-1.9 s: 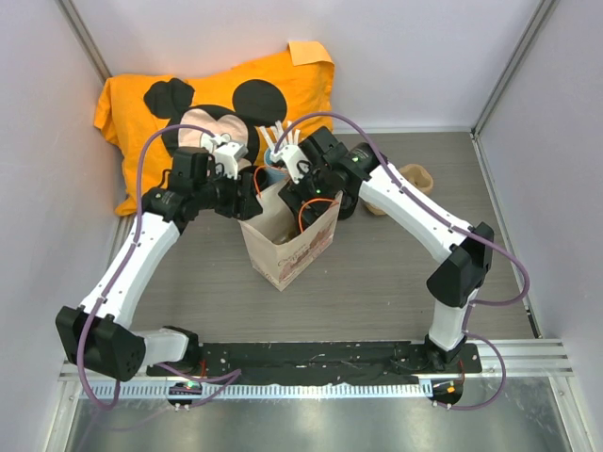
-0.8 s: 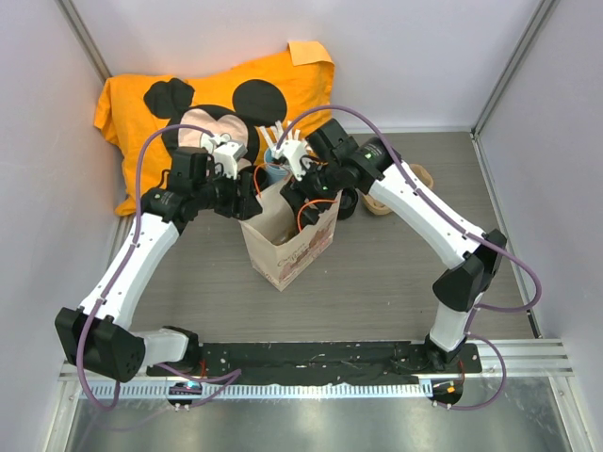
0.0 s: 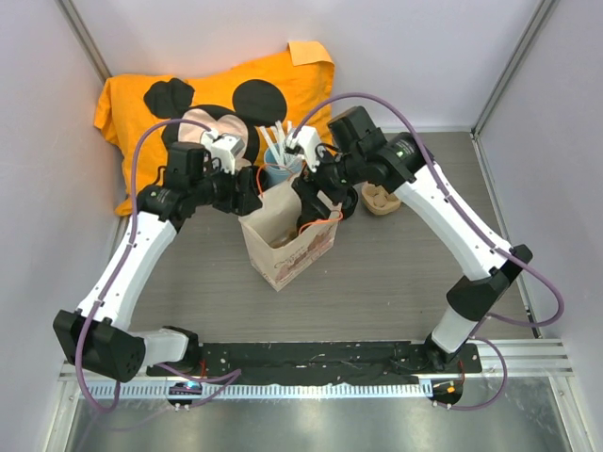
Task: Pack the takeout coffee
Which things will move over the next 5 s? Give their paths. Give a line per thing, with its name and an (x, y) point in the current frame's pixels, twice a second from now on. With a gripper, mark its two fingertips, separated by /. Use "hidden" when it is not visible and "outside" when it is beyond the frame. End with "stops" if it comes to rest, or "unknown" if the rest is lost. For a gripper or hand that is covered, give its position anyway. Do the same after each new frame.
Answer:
coffee cup with black lid: (307, 225) (307, 225) (307, 225) (307, 225) (307, 225) (307, 225) (308, 227) (308, 231) (308, 237) (307, 242) (305, 244)
robot's right gripper: (304, 213)/(316, 188) (317, 188)/(332, 164) (328, 191)/(345, 170) (329, 189)/(342, 174) (331, 189)/(335, 184) (332, 194)/(337, 189) (333, 199)/(337, 194) (335, 209)/(339, 204) (333, 218)/(337, 213) (330, 230)/(333, 223) (328, 238)/(332, 227)

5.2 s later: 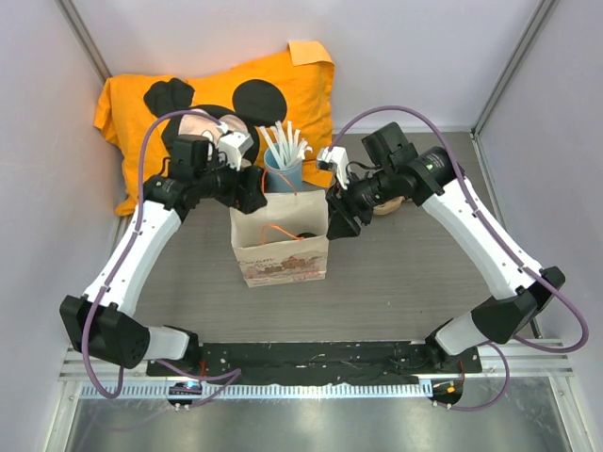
robot's left gripper: (242, 188)/(266, 201) (235, 183)/(260, 201) (231, 189)/(254, 208) (234, 179)/(258, 198) (239, 187)/(256, 203) (244, 198)/(252, 208) (245, 203)/(247, 205) (240, 208)/(241, 209) (229, 210)/(231, 211) (225, 209)/(226, 210) (224, 208)/(227, 211)
robot's right gripper: (328, 237)/(333, 222) (357, 192)/(369, 172) (364, 149)/(376, 139) (358, 137)/(369, 128) (353, 139)/(364, 132) (345, 147)/(355, 140) (338, 152)/(348, 146) (326, 142)/(336, 140) (309, 143)/(317, 143) (308, 145)/(314, 146) (305, 146)/(309, 147)

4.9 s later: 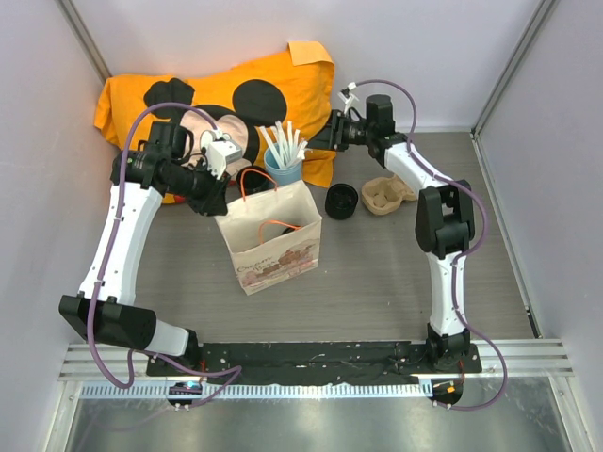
white wrapped straw: (295, 159) (293, 161) (293, 161) (293, 161) (293, 160) (295, 158) (299, 144) (307, 129) (331, 106) (327, 135) (330, 163)
robot's left gripper: (224, 208)/(227, 211) (224, 207)/(227, 211) (224, 207)/(228, 211) (225, 208)/(229, 212) (225, 208)/(229, 212) (226, 208)/(230, 212) (226, 209)/(230, 213) (225, 207)/(233, 214) (221, 200)/(231, 210) (217, 190)/(230, 201) (205, 175)/(221, 184)
robot's right gripper: (305, 146)/(310, 147) (303, 154)/(306, 154) (304, 158)/(308, 158) (302, 155)/(306, 156) (302, 152)/(303, 151) (305, 155)/(306, 155) (310, 143)/(311, 143) (329, 123)/(330, 123) (355, 104)/(356, 103) (361, 132)/(361, 131) (364, 164)/(364, 163)

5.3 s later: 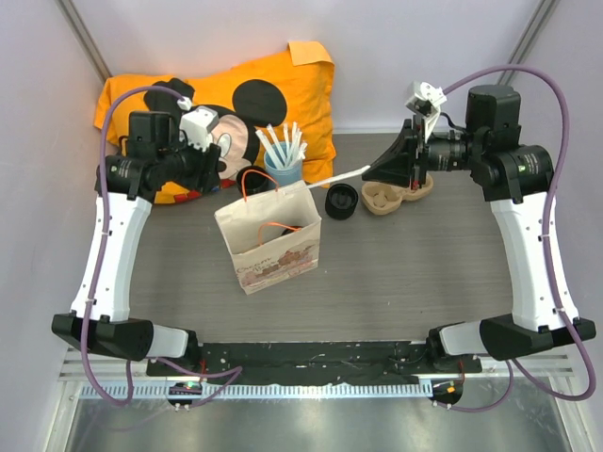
white wrapped straw: (332, 180) (302, 190) (279, 209) (270, 223) (269, 229) (269, 232) (269, 236) (269, 238) hidden (256, 240) (256, 243)
robot's left gripper: (202, 171)/(219, 179) (202, 171)/(219, 178) (201, 174)/(218, 182) (200, 177)/(218, 184) (198, 178)/(216, 185) (199, 178)/(217, 186) (199, 178)/(219, 187) (198, 178)/(220, 188) (197, 177)/(224, 189) (198, 175)/(230, 190) (202, 173)/(232, 190)
robot's right gripper: (363, 174)/(363, 173) (327, 182)/(327, 181) (296, 192)/(297, 192) (280, 213)/(280, 212) (277, 221)/(277, 220) (275, 225)/(275, 224) (275, 229)/(276, 220) (276, 227)/(278, 205) (286, 212)/(290, 180) (327, 172)/(340, 138) (355, 188)/(375, 157)

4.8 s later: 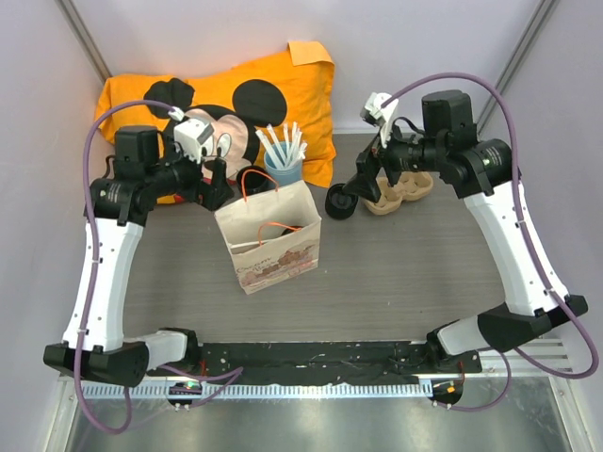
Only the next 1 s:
robot's left gripper: (204, 175)/(234, 191) (174, 164)/(210, 179) (130, 163)/(176, 169)
robot's right gripper: (345, 187)/(362, 155) (385, 184)/(418, 158) (428, 151)/(474, 140)

